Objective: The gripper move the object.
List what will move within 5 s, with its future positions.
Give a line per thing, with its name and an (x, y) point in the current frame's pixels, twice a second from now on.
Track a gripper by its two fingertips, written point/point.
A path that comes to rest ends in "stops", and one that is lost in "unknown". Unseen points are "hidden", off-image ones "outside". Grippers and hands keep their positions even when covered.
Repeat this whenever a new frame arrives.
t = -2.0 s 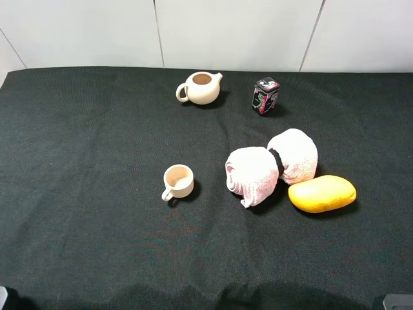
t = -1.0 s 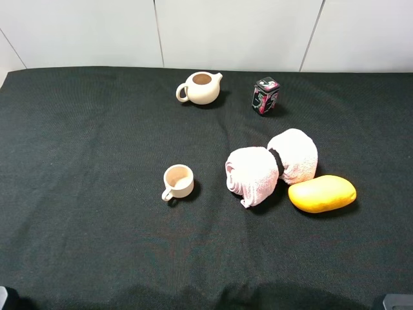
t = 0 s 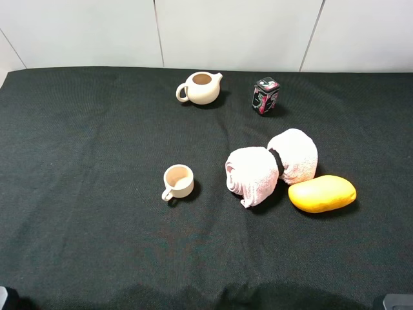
black robot gripper: outside outside outside outside outside (20, 112)/(23, 111) (49, 117)/(52, 116) (82, 140)/(86, 137) (114, 159)/(117, 157) (145, 178)/(149, 177) (166, 189)/(169, 188)

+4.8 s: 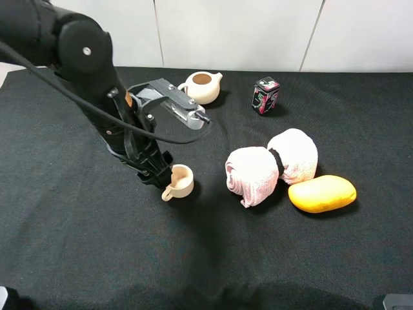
black robot gripper: (162, 188)/(165, 187) (169, 191)/(173, 190) (177, 193)/(181, 193) (176, 193)/(184, 194) (172, 188)/(186, 193) (166, 179)/(189, 192) (166, 178)/(189, 192) (166, 175)/(192, 191) (166, 177)/(190, 192) (166, 179)/(187, 193) (166, 177)/(187, 191)

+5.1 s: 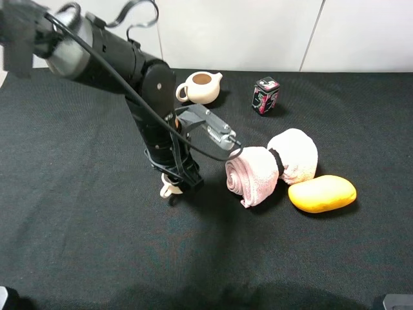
small beige cup: (176, 180) (186, 158) (202, 121) (215, 89) (186, 78) (145, 63) (136, 65) (135, 72) (134, 78) (140, 83) (149, 90)
black robot gripper: (166, 176)/(187, 191) (177, 157)/(196, 169) (191, 118)/(213, 131) (202, 85)/(227, 98) (174, 76)/(198, 87) (135, 61)/(158, 71) (126, 63)/(148, 72) (125, 70)/(146, 78) (124, 77)/(144, 84) (130, 82)/(150, 88) (140, 89)/(159, 95)

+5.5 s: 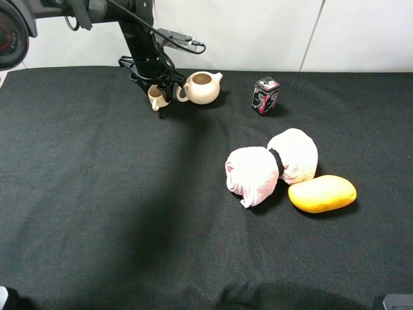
black robot gripper: (150, 96)/(168, 101) (150, 95)/(169, 101) (150, 94)/(170, 100) (147, 89)/(171, 97) (144, 85)/(172, 95) (140, 81)/(173, 92) (128, 58)/(164, 69) (116, 46)/(156, 59) (76, 62)/(121, 78) (21, 100)/(69, 121) outside

